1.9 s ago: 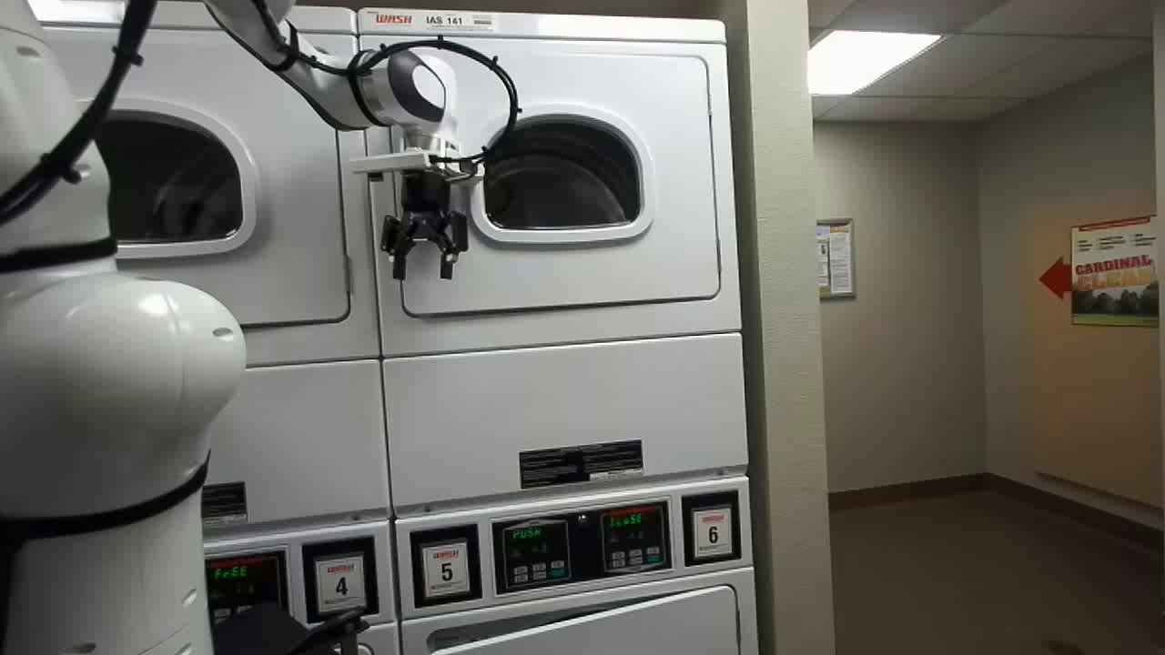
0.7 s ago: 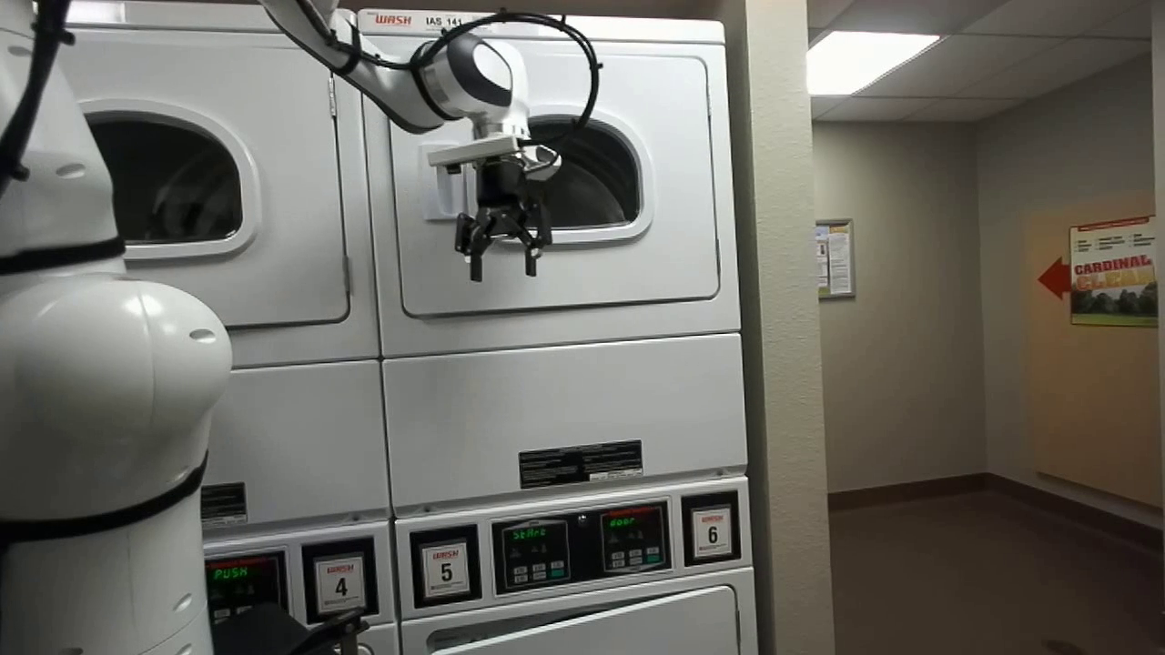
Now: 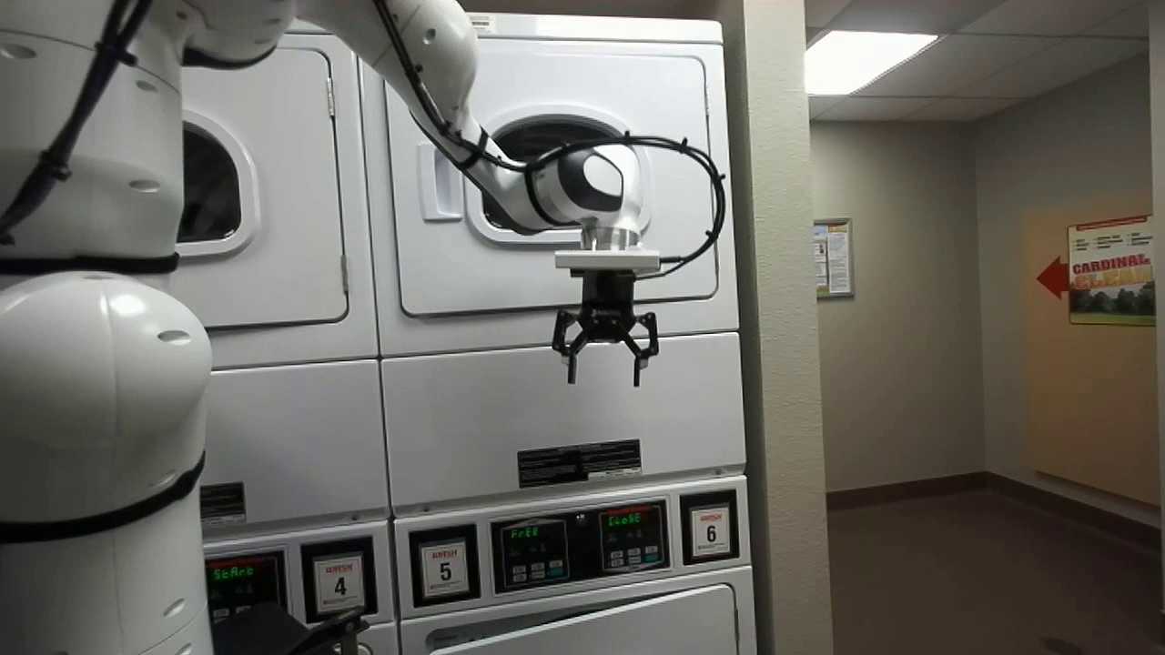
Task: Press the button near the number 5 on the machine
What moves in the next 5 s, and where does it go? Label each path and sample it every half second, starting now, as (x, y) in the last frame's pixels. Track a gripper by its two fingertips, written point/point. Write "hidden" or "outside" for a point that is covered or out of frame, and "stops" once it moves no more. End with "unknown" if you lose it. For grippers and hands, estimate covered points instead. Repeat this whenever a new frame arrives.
gripper: (635, 386)/(575, 384) (624, 474)/(568, 468) (599, 519)/(544, 514) (568, 558)/(510, 560) (556, 557)/(499, 557) (555, 570)/(496, 573) (548, 598)/(494, 603) (537, 620)/(516, 623) (535, 624)/(534, 624) (534, 620)/(533, 620) (529, 615)/(528, 615)

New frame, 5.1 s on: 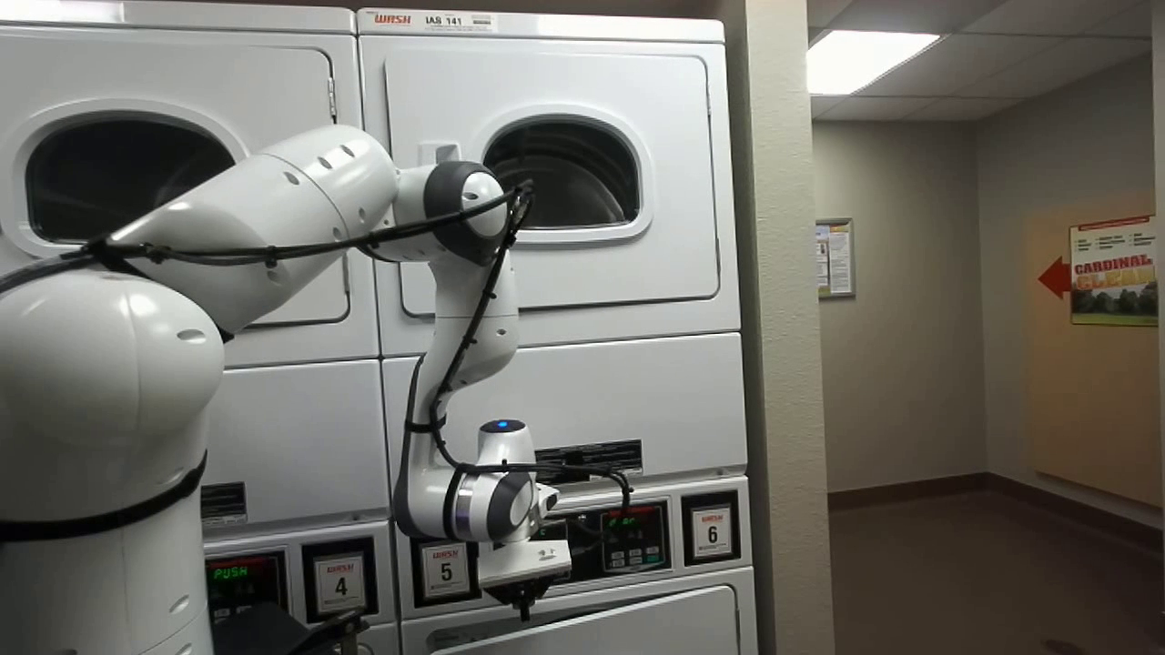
gripper: (527, 614)/(527, 614) (519, 593)/(519, 593) (522, 579)/(522, 579) (522, 579)/(522, 579) (523, 578)/(523, 578) (520, 578)/(520, 578) (523, 574)/(523, 574) (525, 568)/(524, 568) (516, 588)/(516, 588) (517, 607)/(517, 607) (522, 578)/(521, 578)

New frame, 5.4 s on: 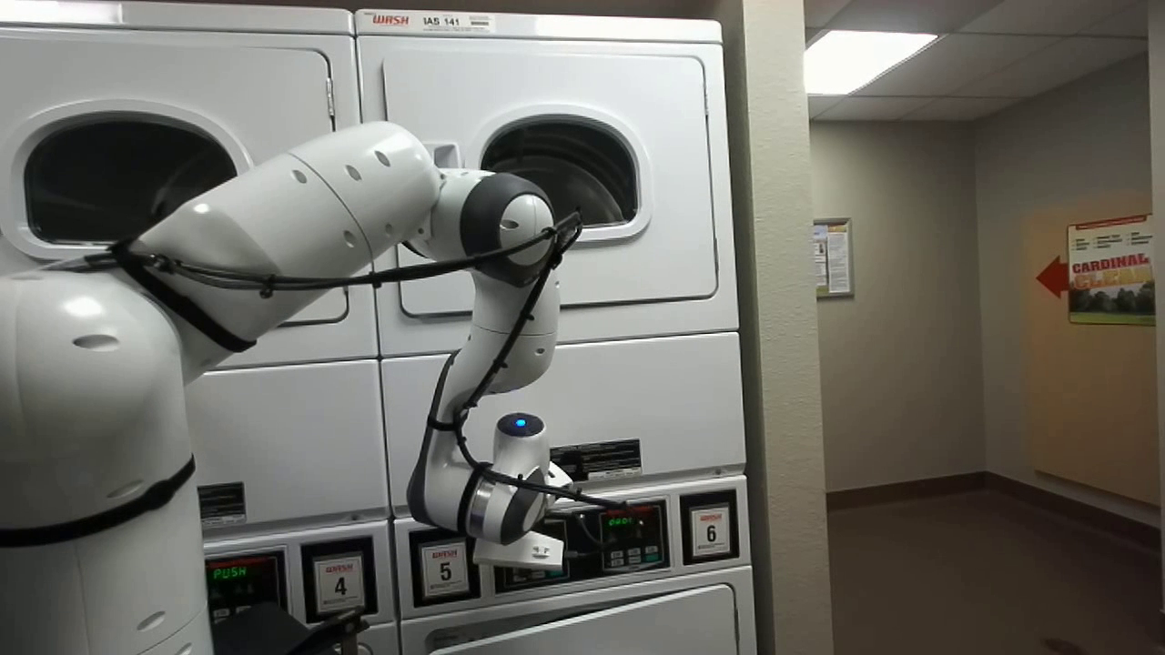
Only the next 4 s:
gripper: (525, 571)/(525, 571) (525, 580)/(525, 580) (525, 600)/(525, 600) (523, 583)/(523, 583) (523, 584)/(523, 584) (514, 626)/(514, 626) (494, 653)/(494, 653) (506, 586)/(505, 586) (520, 516)/(519, 516)

